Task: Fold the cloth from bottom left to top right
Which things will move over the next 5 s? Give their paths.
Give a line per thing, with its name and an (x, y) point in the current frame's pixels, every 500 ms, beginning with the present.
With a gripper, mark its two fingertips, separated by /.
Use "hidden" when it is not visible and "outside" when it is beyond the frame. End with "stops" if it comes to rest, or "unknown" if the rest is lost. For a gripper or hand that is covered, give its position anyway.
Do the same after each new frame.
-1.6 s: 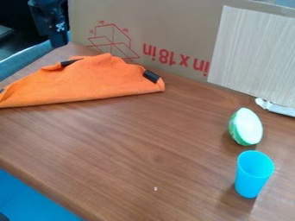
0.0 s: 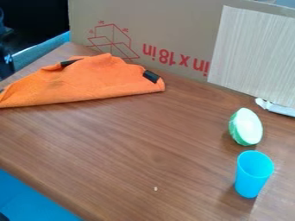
orange cloth with black tabs: (87, 82) (87, 82) (87, 82) (86, 81) (86, 80) (89, 76) (97, 75) (104, 71) (109, 70) (113, 69) (117, 69)
robot gripper: (1, 80)/(11, 75) (3, 91)/(11, 86) (4, 101)/(12, 97) (3, 95)/(10, 91) (1, 77)/(6, 73) (25, 48)/(31, 45) (63, 40)/(69, 37) (91, 31)/(97, 28) (109, 37)/(115, 34) (124, 45)/(130, 42) (140, 53)/(145, 50)

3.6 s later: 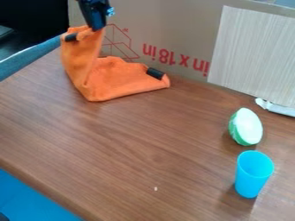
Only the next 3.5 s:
orange cloth with black tabs: (106, 70) (110, 70) (114, 69) (118, 69) (120, 66) (120, 63) (119, 62) (117, 62)
robot gripper: (96, 30)/(102, 28) (112, 38)/(118, 36) (127, 46)/(133, 44) (143, 54)/(149, 52) (149, 53)/(154, 50) (149, 50)/(153, 46) (145, 48)/(148, 45) (137, 46)/(139, 43)

